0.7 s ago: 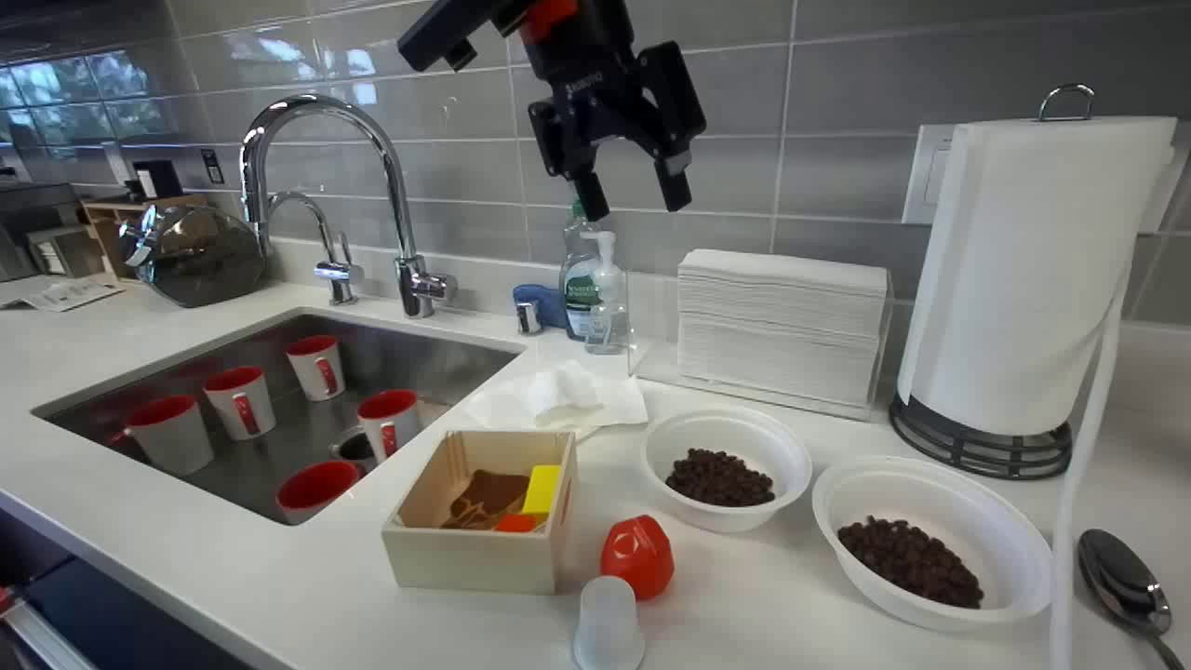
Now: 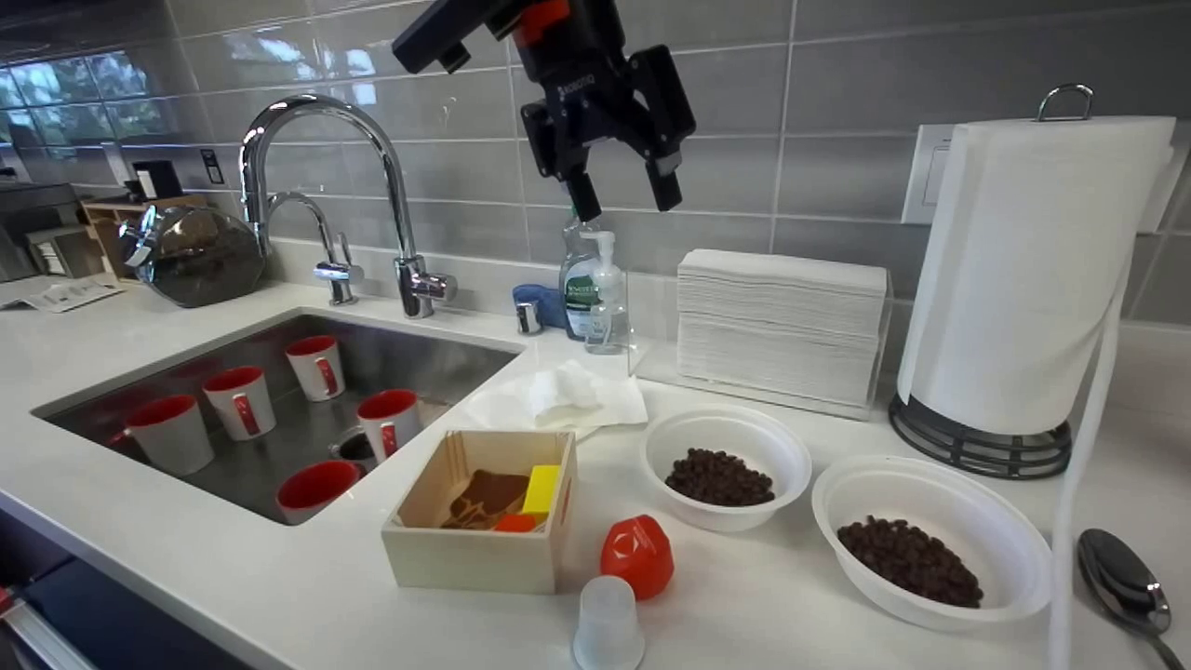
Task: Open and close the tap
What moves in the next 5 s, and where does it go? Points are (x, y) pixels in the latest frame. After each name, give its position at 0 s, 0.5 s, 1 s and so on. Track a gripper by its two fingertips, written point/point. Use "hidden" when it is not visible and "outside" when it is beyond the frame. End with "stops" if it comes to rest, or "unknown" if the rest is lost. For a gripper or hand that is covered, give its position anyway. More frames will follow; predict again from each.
gripper: (669, 208)/(595, 219) (568, 198)/(505, 207) (473, 209)/(418, 210) (452, 249)/(408, 243) (444, 279)/(406, 271) (446, 281)/(410, 272) (460, 296)/(424, 288) (468, 297)/(433, 291) (480, 302)/(445, 297) (479, 299)/(444, 293) (491, 283)/(457, 276)

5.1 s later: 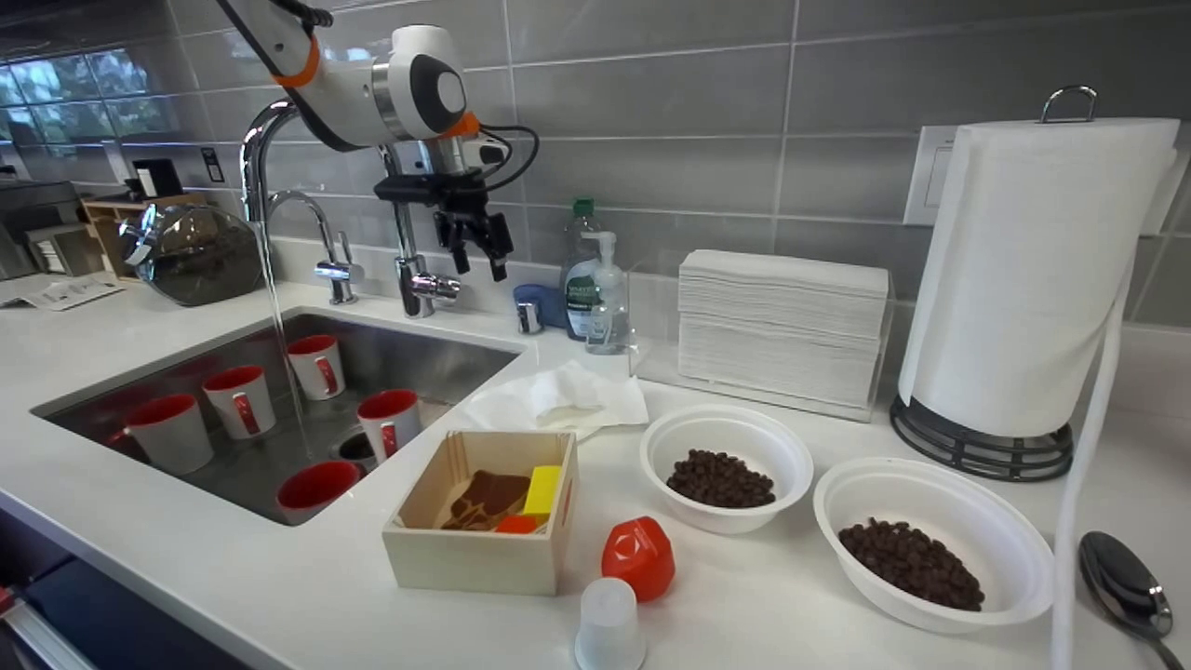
gripper: (498, 280)/(464, 273) (522, 279)/(488, 272) (504, 293)/(470, 286) (499, 299)/(465, 292) (489, 299)/(455, 292) (487, 299)/(452, 292) (485, 297)/(448, 291) (470, 292)/(430, 287) (463, 290)/(423, 284) (460, 262)/(418, 258) (454, 225)/(405, 224)

